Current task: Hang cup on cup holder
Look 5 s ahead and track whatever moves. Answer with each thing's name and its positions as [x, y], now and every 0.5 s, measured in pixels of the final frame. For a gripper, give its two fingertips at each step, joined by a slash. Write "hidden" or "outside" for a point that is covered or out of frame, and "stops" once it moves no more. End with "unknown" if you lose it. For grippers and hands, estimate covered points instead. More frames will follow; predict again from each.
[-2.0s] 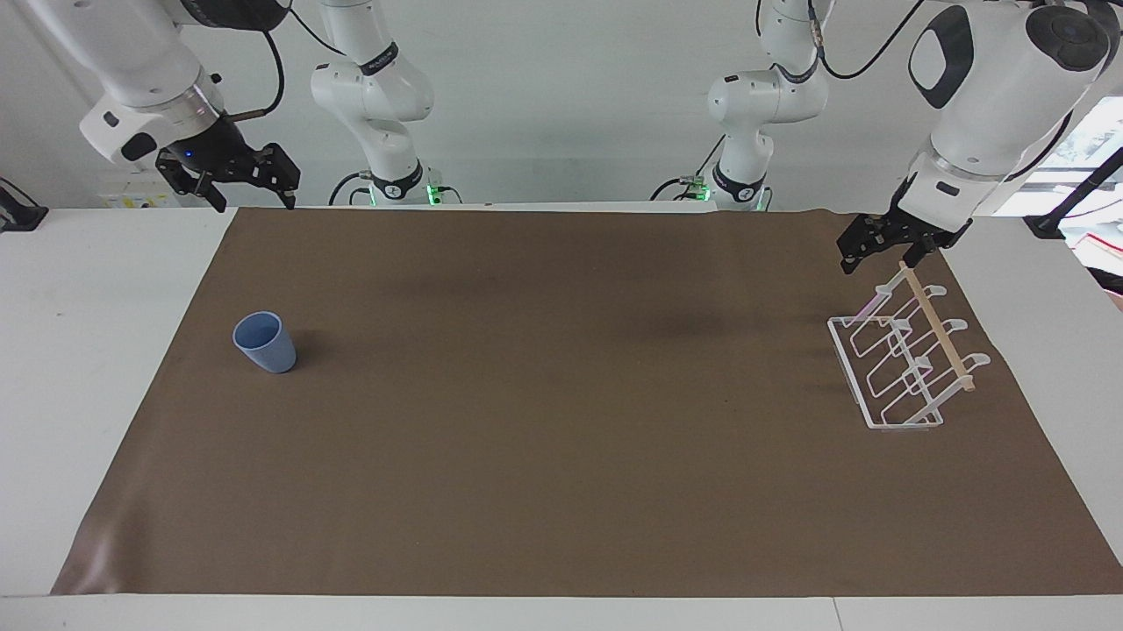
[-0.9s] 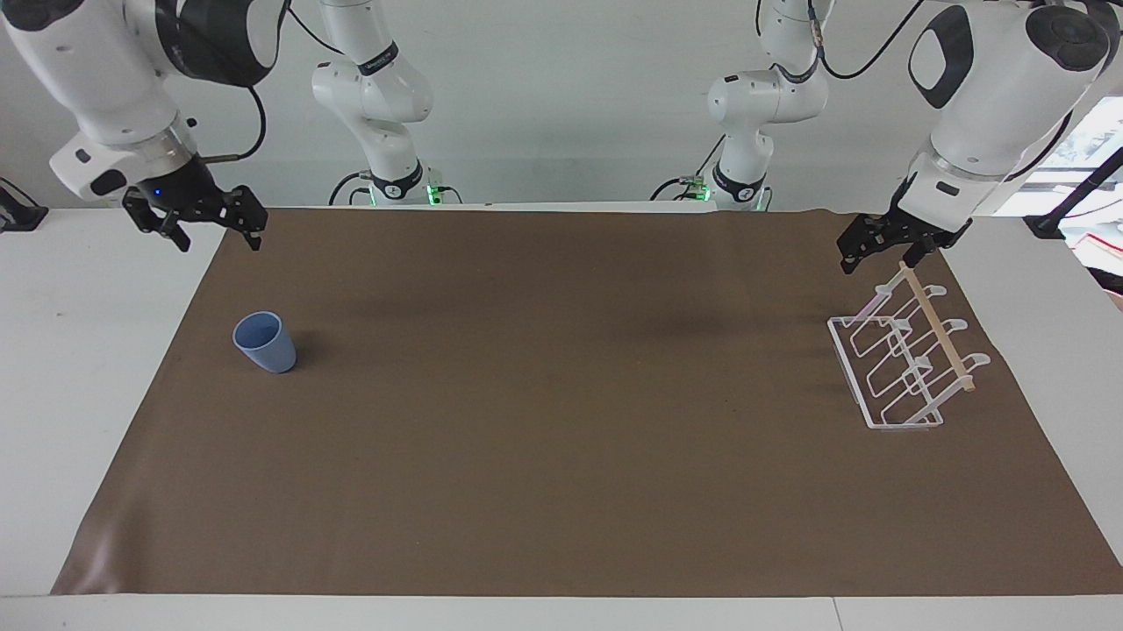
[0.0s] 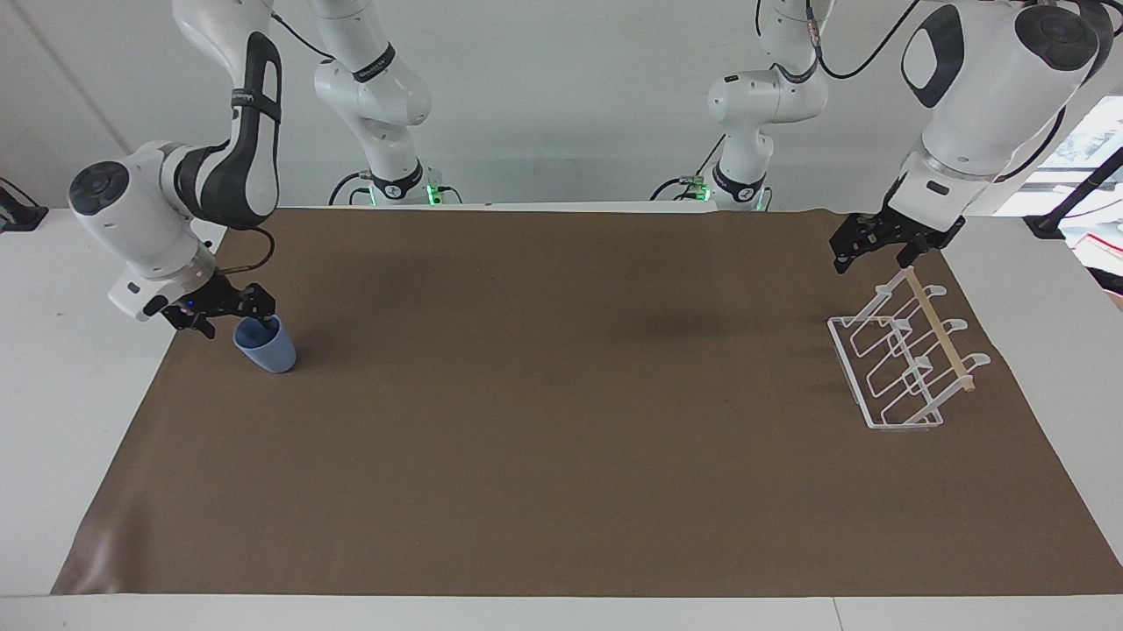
blue plastic cup: [265, 342] [265, 342] [265, 342] [270, 340] [298, 325] [426, 303] [515, 285] [600, 276] [629, 270] [637, 268] [639, 266]
robot's left gripper: [842, 267]/[900, 262] [842, 267]/[900, 262] [842, 267]/[900, 262] [838, 266]/[896, 261] [849, 266]/[906, 260] [832, 274]/[882, 258] [798, 275]/[842, 254] [749, 280]/[750, 235] [686, 258]/[685, 213] [659, 269]/[660, 225] [646, 286]/[647, 243]
robot's right gripper: [215, 334]/[268, 326] [217, 338]/[264, 331] [232, 344]/[265, 339] [249, 344]/[258, 342] [270, 332]/[273, 332] [411, 314]/[412, 313] [506, 290]/[507, 290] [586, 281]/[588, 280] [622, 269]/[623, 269] stops

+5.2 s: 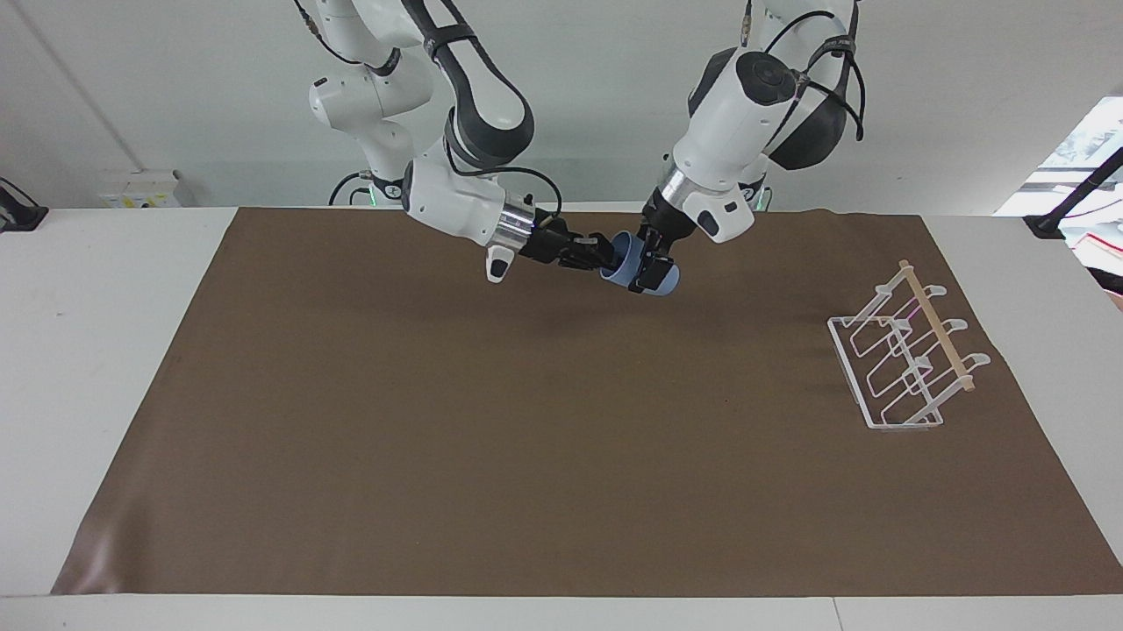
blue plastic cup: [640, 265] [639, 266] [638, 266] [643, 268] [686, 283] [780, 301] [919, 317] [988, 323] [964, 336] [958, 323] [942, 323]
robot's left gripper: [633, 289]/[635, 247] [628, 292]/[631, 257] [627, 292]/[631, 257] [624, 289]/[630, 255] [673, 310]/[677, 275] [771, 323]/[785, 287] [921, 349]/[938, 303] [982, 351]/[998, 299] [971, 367]/[969, 315] [970, 352]/[959, 305] [954, 353]/[943, 309]
robot's right gripper: [626, 268]/[627, 267] [624, 269]/[626, 268] [624, 269]/[625, 268] [610, 277]/[631, 270] [593, 284]/[619, 274] [516, 306]/[546, 294] [362, 324]/[407, 316] [252, 279]/[313, 275] [224, 217]/[291, 215] [219, 215]/[287, 213] [206, 216]/[275, 212]

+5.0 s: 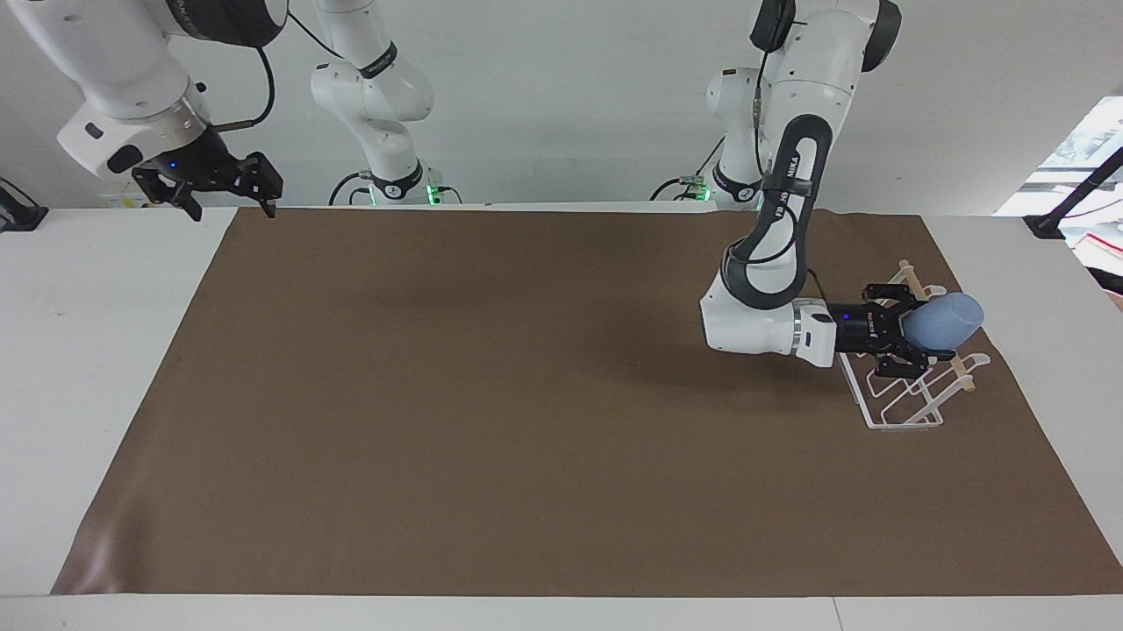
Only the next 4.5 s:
blue plastic cup: [942, 323] [929, 334] [925, 345] [922, 356] [905, 371] stops
robot's left gripper: [955, 353]/[944, 309] [946, 361]/[934, 320] [943, 371]/[931, 330] [936, 382]/[927, 340] [945, 387]/[929, 338] [983, 356]/[955, 305] [1014, 308]/[1003, 249] [942, 317]/[971, 272] [855, 323]/[899, 294] [820, 267]/[879, 258]

